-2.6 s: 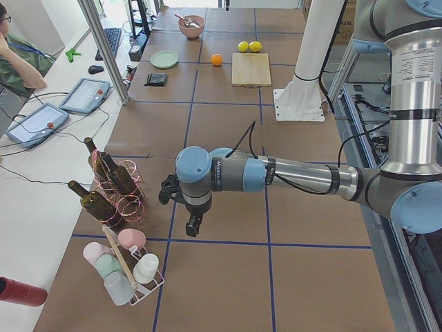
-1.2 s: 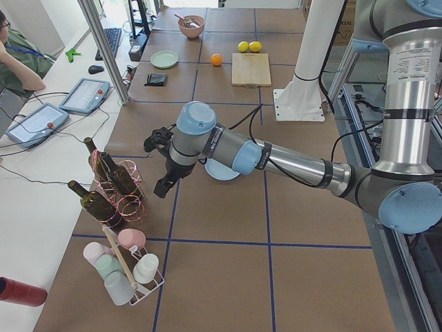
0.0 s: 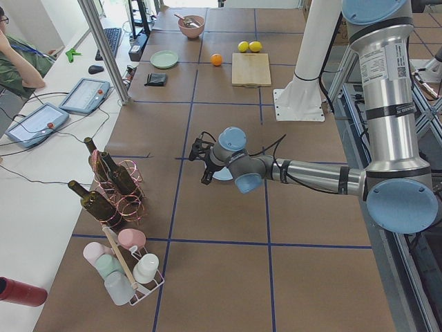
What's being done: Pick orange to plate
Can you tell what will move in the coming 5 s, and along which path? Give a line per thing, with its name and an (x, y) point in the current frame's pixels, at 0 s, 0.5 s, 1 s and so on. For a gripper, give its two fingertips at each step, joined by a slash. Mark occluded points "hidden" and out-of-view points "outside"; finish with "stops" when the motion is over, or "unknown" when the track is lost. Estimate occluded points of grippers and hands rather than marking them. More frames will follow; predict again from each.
light blue plate: (222, 164) (222, 164) (222, 164) (222, 164) (221, 161) (218, 147) (212, 128) (206, 108) (204, 100) stops
robot's left gripper: (203, 181)/(208, 166) (217, 179)/(218, 169) (220, 183)/(221, 174) (221, 183)/(221, 178) (220, 179)/(220, 179) (218, 160)/(218, 160) (204, 123)/(204, 123) (202, 109)/(202, 109) (203, 111)/(203, 111) (205, 114)/(206, 108) (200, 114)/(205, 101)

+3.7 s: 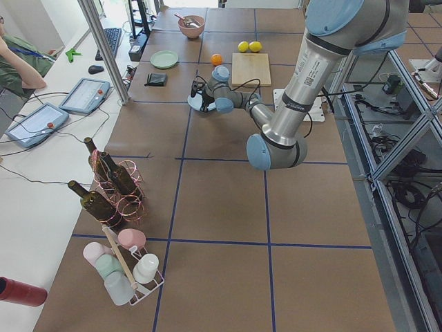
robot's left gripper: (202, 111)/(202, 110) (204, 112)/(204, 111) (204, 114)/(206, 104) (192, 117)/(200, 105) (169, 157)/(183, 143) (171, 217)/(186, 197) (188, 253)/(202, 228) (194, 256)/(206, 231) stops
robot's right gripper: (222, 8)/(219, 3) (222, 8)/(219, 3) (222, 8)/(219, 3) (221, 9)/(217, 4) (220, 11)/(216, 6) (212, 15)/(208, 11) (207, 25)/(204, 19) (209, 44)/(207, 38) (211, 59)/(210, 52) (213, 61)/(211, 54) (214, 64)/(212, 56)

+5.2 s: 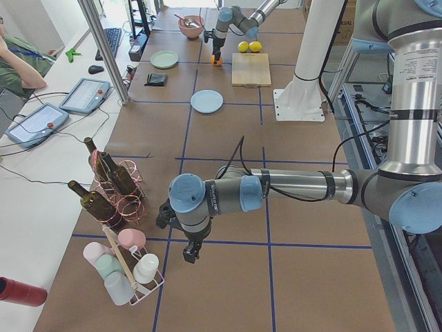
orange: (216, 59) (214, 64) (211, 69) (209, 75) (208, 86) (207, 97) stops
robot's left gripper: (196, 256)/(208, 231) (196, 256)/(207, 230) (196, 255)/(208, 230) (197, 255)/(208, 229) (197, 255)/(208, 229) (197, 255)/(208, 229) (199, 256)/(210, 230) (199, 255)/(210, 230) (199, 254)/(208, 227) (196, 246)/(205, 221) (195, 245)/(205, 219)
robot's right gripper: (214, 64)/(212, 56) (215, 66)/(213, 58) (213, 68)/(212, 61) (204, 85)/(205, 78) (203, 98)/(205, 90) (203, 105)/(206, 96) (203, 106)/(205, 95) (196, 93)/(198, 83) (192, 50)/(192, 41) (197, 14)/(193, 7) (217, 6)/outside

